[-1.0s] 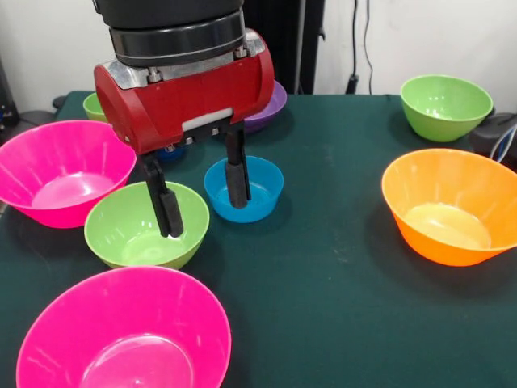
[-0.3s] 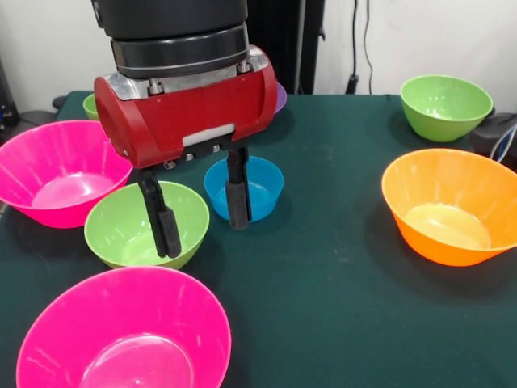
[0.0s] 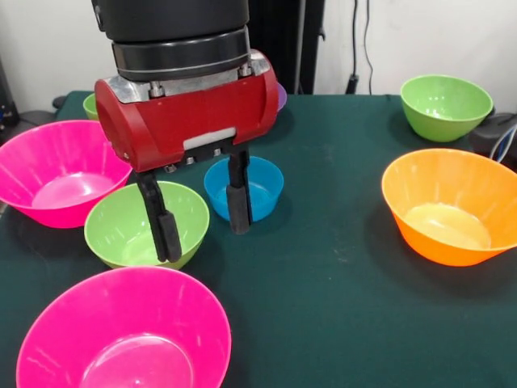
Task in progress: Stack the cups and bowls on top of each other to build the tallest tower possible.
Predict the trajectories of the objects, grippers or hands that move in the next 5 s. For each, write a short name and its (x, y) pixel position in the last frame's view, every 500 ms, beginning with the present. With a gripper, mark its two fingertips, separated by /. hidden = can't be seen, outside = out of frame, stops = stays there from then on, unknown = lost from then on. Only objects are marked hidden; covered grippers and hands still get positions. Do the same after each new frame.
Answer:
gripper: (233, 232)/(180, 252) (256, 247)/(207, 268) (269, 282)/(226, 303) (276, 314)/(234, 335) (246, 316)/(202, 336) (229, 312)/(183, 331) (239, 315)/(193, 334) (243, 331)/(197, 350) (242, 338)/(197, 357) (227, 349)/(227, 349) (268, 350)/(268, 350)

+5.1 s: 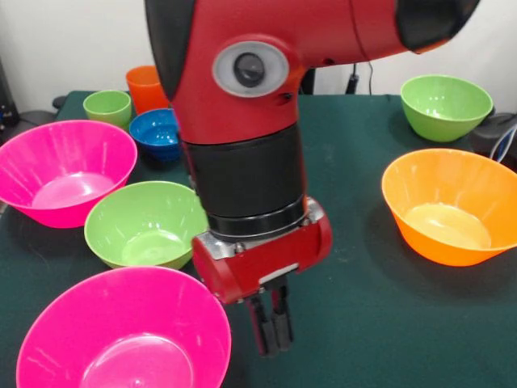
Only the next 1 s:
gripper: (271, 350)/(271, 350) (314, 334)/(279, 352) (307, 333)/(266, 353)

